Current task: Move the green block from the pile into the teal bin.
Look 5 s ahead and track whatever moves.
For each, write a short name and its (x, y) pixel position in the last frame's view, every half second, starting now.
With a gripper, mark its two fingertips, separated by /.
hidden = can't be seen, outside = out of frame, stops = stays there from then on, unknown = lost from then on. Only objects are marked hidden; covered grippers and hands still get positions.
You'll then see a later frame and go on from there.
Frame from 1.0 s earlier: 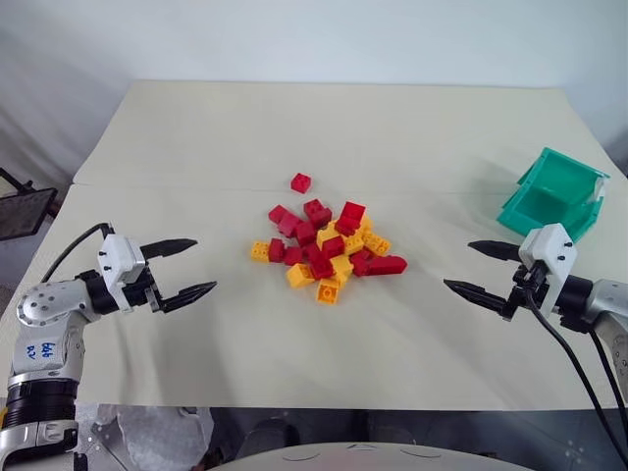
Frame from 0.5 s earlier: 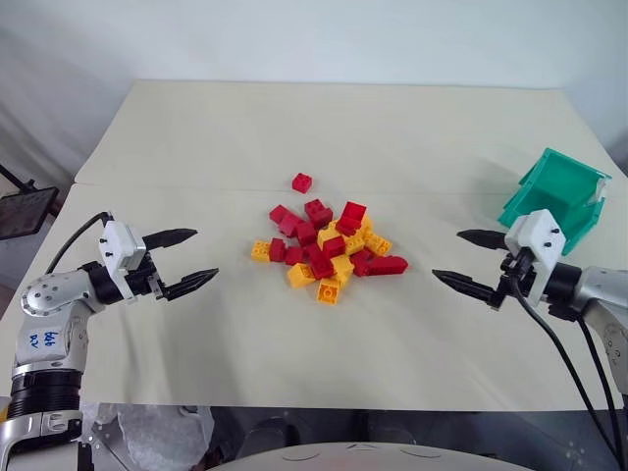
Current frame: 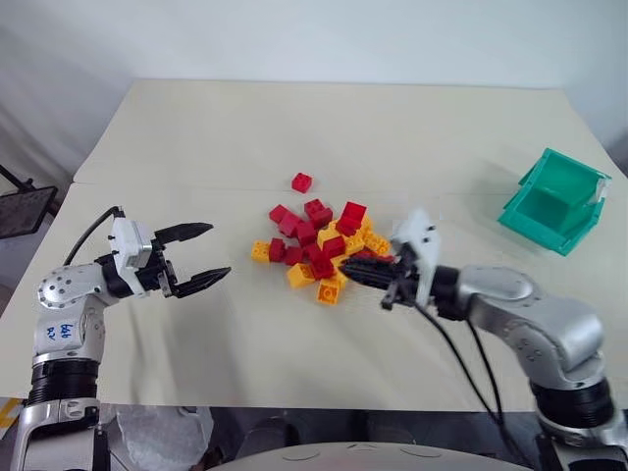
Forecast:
green block: hidden hidden (328, 239) (335, 239) (332, 239) (332, 239) (329, 239) (325, 251) (324, 257) (322, 257) (423, 174)
left gripper: (213, 226)/(232, 268) (220, 226)/(237, 268) (222, 220)/(240, 264) (229, 225)/(244, 268) (223, 226)/(239, 270) (226, 228)/(243, 273) (228, 235)/(246, 280) (229, 236)/(248, 282) (231, 235)/(249, 280) (233, 230)/(251, 275) (301, 202)/(314, 251)
right gripper: (342, 260)/(339, 267) (296, 250)/(294, 254) (344, 215)/(342, 218) (424, 235)/(415, 246) (458, 228)/(439, 259) (374, 221)/(360, 251) (335, 222)/(324, 250) (328, 232)/(319, 260) (327, 244)/(315, 269) (325, 245)/(315, 269) (429, 166)/(409, 183)

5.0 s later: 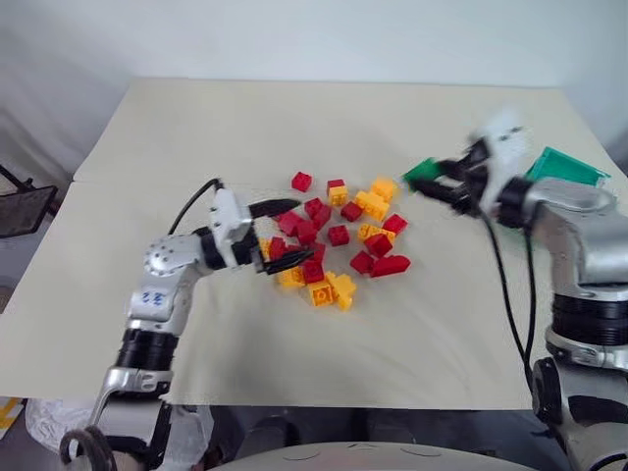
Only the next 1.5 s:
green block: (423, 174) hidden (542, 205) hidden
left gripper: (301, 202)/(314, 251) (352, 181)/(373, 224) (328, 179)/(351, 220) (243, 209)/(264, 249)
right gripper: (429, 166)/(409, 183) (548, 175)/(537, 186) (546, 178)/(522, 189) (502, 207)/(477, 230)

